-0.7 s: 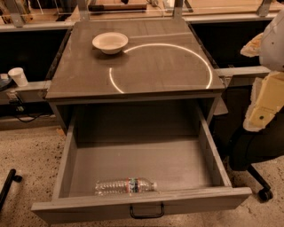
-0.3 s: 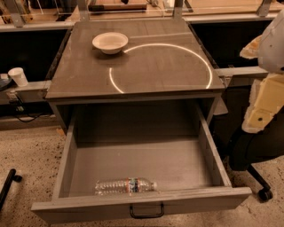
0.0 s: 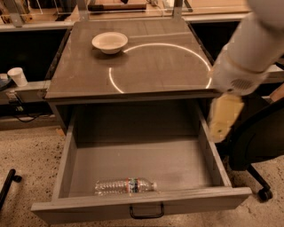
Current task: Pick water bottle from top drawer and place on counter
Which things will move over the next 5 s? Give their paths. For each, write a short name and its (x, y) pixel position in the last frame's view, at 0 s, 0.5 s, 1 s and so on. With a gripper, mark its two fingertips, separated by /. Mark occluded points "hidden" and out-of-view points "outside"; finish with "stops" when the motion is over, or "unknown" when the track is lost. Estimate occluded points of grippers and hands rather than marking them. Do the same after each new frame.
clear plastic water bottle: (126, 187) (126, 187) (126, 187) (126, 187) (126, 187) (126, 187) (126, 187) (126, 187) (126, 187) (126, 185) (126, 178)
robot gripper with yellow fingers: (216, 140)/(209, 75) (188, 168)/(187, 107) (171, 174)/(172, 116) (159, 170)/(160, 114) (147, 166)/(149, 111) (138, 170)/(139, 119) (133, 180)/(134, 129) (128, 186)/(129, 136) (125, 190)/(126, 143) (123, 193)/(124, 159) (123, 189)/(125, 168)

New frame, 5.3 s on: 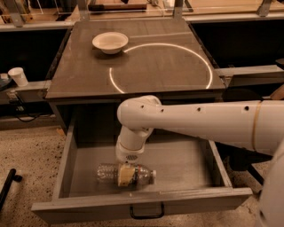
clear plastic water bottle: (126, 174) (134, 159) (144, 131) (151, 107) (151, 86) (152, 66) (151, 58) (151, 57) (150, 61) (149, 61) (150, 57)
robot gripper with yellow fingers: (124, 186)/(126, 168) (132, 170)/(133, 154) (143, 143)/(144, 126) (150, 118)/(149, 101) (150, 97)/(150, 81) (150, 76)/(150, 60) (148, 66)/(150, 52) (147, 65)/(149, 50) (146, 70)/(149, 52) (144, 75)/(151, 41) (152, 76)/(158, 41)

